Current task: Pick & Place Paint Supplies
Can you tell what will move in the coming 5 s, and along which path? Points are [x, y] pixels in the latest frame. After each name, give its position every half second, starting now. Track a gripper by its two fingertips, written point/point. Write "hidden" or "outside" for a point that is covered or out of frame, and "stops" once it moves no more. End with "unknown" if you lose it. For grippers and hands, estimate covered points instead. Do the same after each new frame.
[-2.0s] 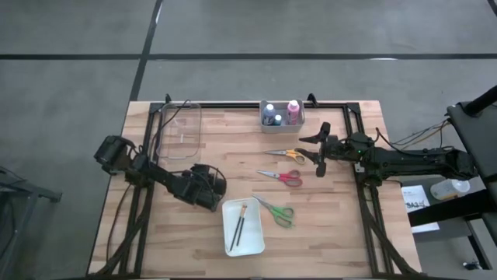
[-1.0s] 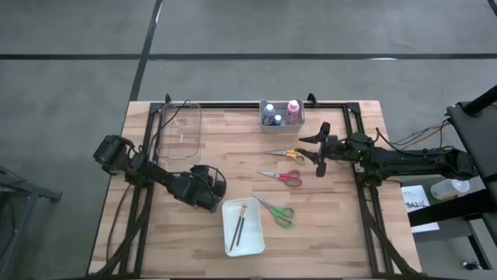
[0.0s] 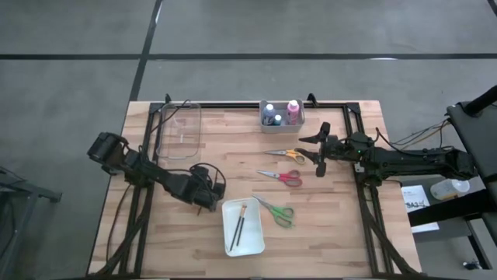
robot's left gripper: [211, 185]/[211, 185] [210, 185]/[210, 185] [210, 184]/[210, 184] [207, 188]/[212, 189] [200, 201]/[206, 202] [201, 207]/[206, 207] [202, 211]/[207, 211] [201, 211]/[206, 211] [202, 211]/[206, 211] [199, 211]/[204, 212] [196, 211]/[201, 211]

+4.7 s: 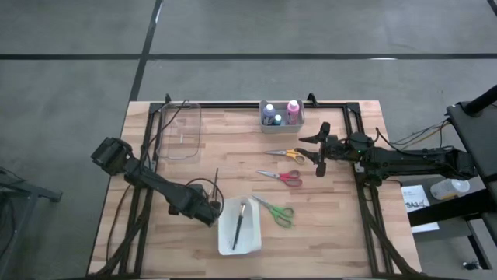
dark teal paintbrush: [238, 226] [245, 227] [252, 228] [259, 229] stops
thin dark paintbrush: [210, 202] [212, 203] [213, 204] [214, 205] [215, 205] [215, 205] [215, 204] [214, 203] [217, 207] [225, 213] [233, 220]
robot's left gripper: [196, 211]/[201, 211] [197, 210]/[201, 211] [197, 209]/[201, 210] [200, 208]/[201, 209] [200, 208]/[201, 209] [201, 208]/[202, 208] [201, 209]/[202, 209] [206, 204]/[207, 204] [214, 207]/[215, 207] [229, 211]/[230, 211] [244, 225]/[245, 226]

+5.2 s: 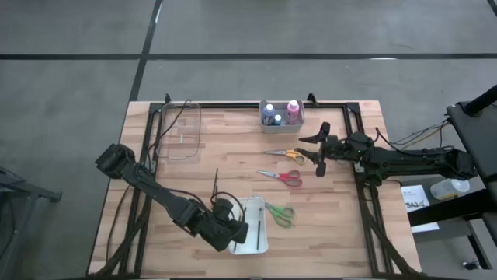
robot's left gripper: [240, 228]/[241, 229] [234, 230]/[235, 230] [232, 229]/[237, 231] [226, 209]/[231, 212] [206, 186]/[212, 187] [209, 187]/[214, 188] [209, 202]/[215, 203] stops

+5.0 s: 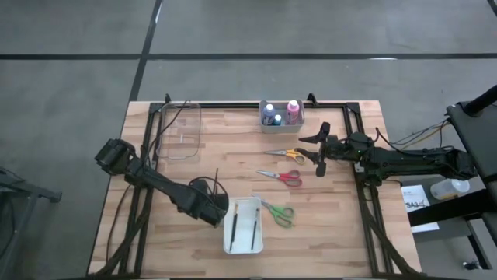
dark teal paintbrush: [255, 229] [255, 229] [255, 229] [255, 229] [255, 229] [255, 229] [243, 228] [234, 228] stops
robot's left gripper: [207, 202]/[213, 202] [208, 204]/[214, 203] [208, 205]/[213, 203] [210, 198]/[216, 198] [210, 198]/[216, 198] [208, 199]/[214, 199] [210, 197]/[214, 197] [211, 194]/[217, 194] [204, 185]/[212, 185] [209, 170]/[217, 170] [210, 172]/[218, 172]

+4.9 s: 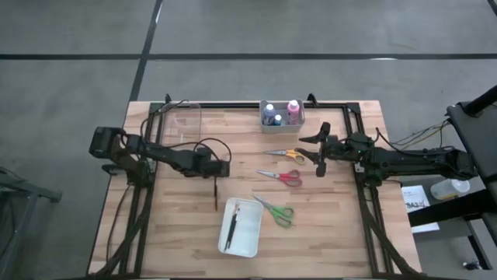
thin gray-brown paintbrush: [215, 187] [214, 186] [211, 184] [204, 187] [196, 194] [193, 201] [194, 207] stops
robot's left gripper: [210, 172]/[217, 172] [209, 174]/[216, 175] [207, 179]/[211, 180] [198, 187]/[203, 188] [192, 195]/[197, 196] [188, 198]/[193, 200] [194, 198]/[200, 197] [200, 220]/[205, 218] [201, 225]/[206, 222] [203, 226]/[207, 223] [199, 223]/[204, 219]

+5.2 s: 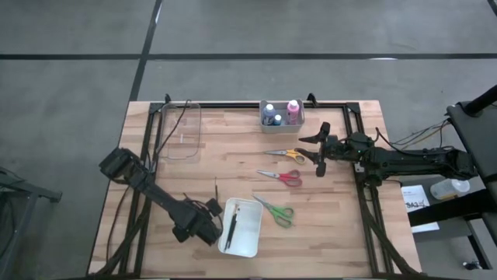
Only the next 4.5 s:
thin gray-brown paintbrush: [196, 210] [196, 210] [197, 210] [197, 210] [197, 209] [195, 207] [203, 196] [224, 197] [241, 208] [242, 215]
robot's left gripper: [201, 221]/[205, 218] [202, 221]/[206, 218] [206, 221]/[206, 221] [205, 221]/[206, 220] [204, 221]/[204, 220] [199, 219]/[200, 219] [203, 216]/[203, 216] [231, 209]/[231, 209] [238, 232]/[239, 233] [232, 239]/[233, 239]

